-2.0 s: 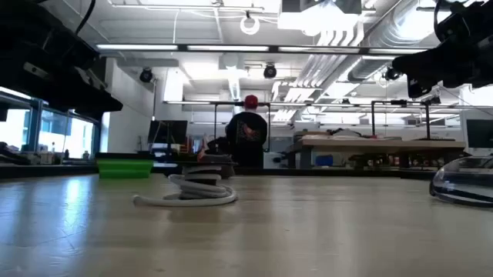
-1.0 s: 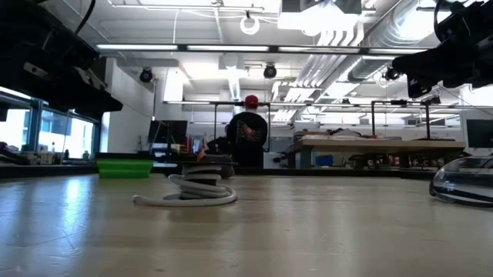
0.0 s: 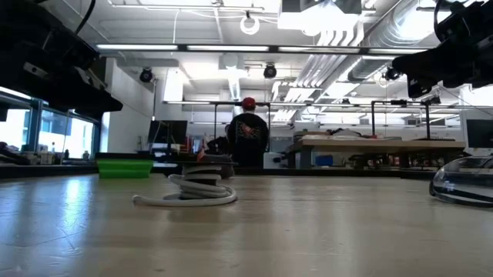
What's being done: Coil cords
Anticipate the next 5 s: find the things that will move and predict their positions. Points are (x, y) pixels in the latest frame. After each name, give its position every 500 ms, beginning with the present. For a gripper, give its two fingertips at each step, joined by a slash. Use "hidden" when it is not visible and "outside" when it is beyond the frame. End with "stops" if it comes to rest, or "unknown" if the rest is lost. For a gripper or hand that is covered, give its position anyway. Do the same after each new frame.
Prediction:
black spool: (203, 182) (203, 182) (203, 182) (203, 182) (203, 182) (203, 182) (203, 182) (203, 182) (203, 182) (205, 183) (214, 182)
white cord: (195, 190) (195, 190) (195, 190) (195, 190) (195, 190) (195, 190) (195, 190) (195, 190) (195, 190) (197, 190) (206, 191)
robot's left gripper: (121, 107)/(121, 107) (121, 107)/(121, 107) (121, 107)/(121, 107) (121, 107)/(121, 107) (121, 107)/(121, 107) (137, 15)/(137, 15) outside (139, 67)/(140, 47) (149, 140)/(167, 106) (163, 188)/(189, 152) (199, 174)/(218, 145)
robot's right gripper: (392, 67)/(392, 67) (392, 67)/(392, 67) (392, 67)/(392, 67) outside outside outside outside outside (345, 26)/(351, 40) (328, 29)/(337, 43) (322, 27)/(331, 41)

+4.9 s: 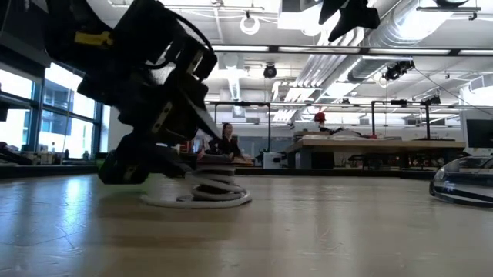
black spool: (214, 183) (213, 175) (216, 152) hidden hidden hidden hidden hidden hidden hidden hidden
white cord: (206, 191) (209, 187) (217, 167) hidden hidden hidden hidden hidden hidden (437, 88) (275, 101)
robot's left gripper: (195, 179)/(218, 145) (202, 169)/(206, 163) (224, 82)/(225, 81) outside outside outside outside outside outside outside outside
robot's right gripper: (322, 27)/(331, 41) (322, 27)/(331, 41) (317, 22)/(325, 37) outside outside outside outside outside outside outside outside

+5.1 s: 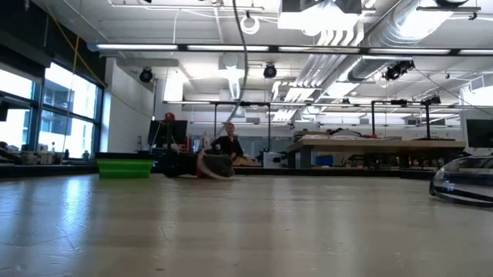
black spool: hidden hidden hidden hidden hidden (128, 141) (109, 170) (82, 178) stops
white cord: (235, 104) (281, 96) (273, 86) (251, 88) (238, 131) (225, 174) (214, 177) (204, 178) stops
robot's left gripper: outside outside outside outside (175, 33)/(175, 33) (134, 119)/(134, 119) (115, 153)/(117, 146) (129, 118)/(131, 83) (43, 117)/(53, 78) (48, 159)/(78, 131) (51, 180)/(87, 149)
robot's right gripper: outside outside outside outside outside (344, 19)/(351, 29) (349, 14)/(358, 26) (342, 9)/(351, 22) (345, 12)/(353, 24) (345, 15)/(352, 27) (343, 16)/(351, 27)

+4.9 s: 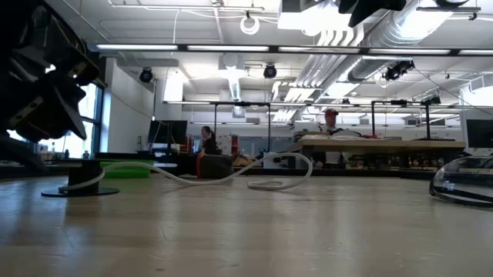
black spool: (82, 178) (86, 178) (94, 172) (96, 168) (100, 167) (103, 166) (73, 163) (63, 158) (70, 154) (76, 150) (78, 149)
white cord: (204, 178) (205, 178) (207, 177) (207, 176) (208, 176) (208, 176) (197, 175) (193, 174) (196, 174) stops
robot's left gripper: (45, 173)/(82, 143) (57, 182)/(95, 150) (80, 169)/(99, 151) (85, 157)/(96, 147) (91, 160)/(107, 143) (100, 149)/(120, 123) (56, 149)/(79, 117) (54, 139)/(73, 100) (65, 140)/(84, 102) (66, 133)/(86, 94) (70, 127)/(90, 87)
robot's right gripper: (343, 16)/(351, 27) (343, 16)/(351, 27) (343, 16)/(350, 27) (342, 16)/(349, 27) (343, 14)/(351, 27) (336, 7)/(345, 21) stops

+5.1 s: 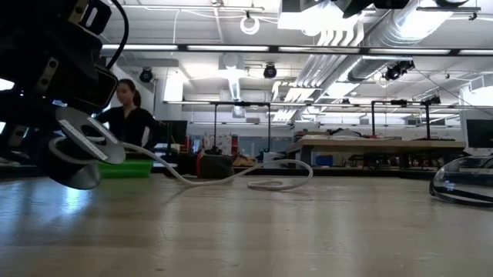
black spool: (78, 148) (85, 149) (85, 149) (85, 149) (85, 149) (85, 149) (141, 106) (107, 164) (86, 169) (82, 182) (84, 181)
white cord: (199, 173) (202, 172) (202, 172) (202, 172) (202, 172) (202, 172) (220, 167) (210, 172) (201, 176) stops
robot's left gripper: (71, 128)/(91, 88) (83, 129)/(103, 91) (83, 129)/(103, 91) (83, 129)/(103, 91) (83, 129)/(103, 91) (84, 129)/(103, 91) (138, 97)/(152, 62) (96, 151)/(120, 122) (90, 128)/(110, 108) (21, 130)/(44, 111) (23, 159)/(53, 139)

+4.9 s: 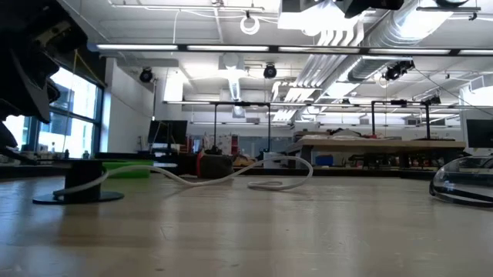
black spool: (82, 182) (93, 179) (104, 177) (112, 175) hidden hidden hidden hidden hidden hidden hidden
white cord: (197, 178) (201, 178) (204, 178) (211, 172) (234, 145) (257, 117) (243, 108) (206, 120) (169, 121) (205, 122) (233, 123)
robot's left gripper: (12, 147)/(42, 127) (53, 161)/(80, 142) (71, 167)/(96, 148) (95, 156)/(103, 149) (57, 61)/(57, 61) outside outside outside outside outside outside
robot's right gripper: (341, 4)/(348, 20) (342, 3)/(349, 19) (342, 3)/(348, 19) (342, 3)/(348, 19) outside outside outside outside outside outside outside

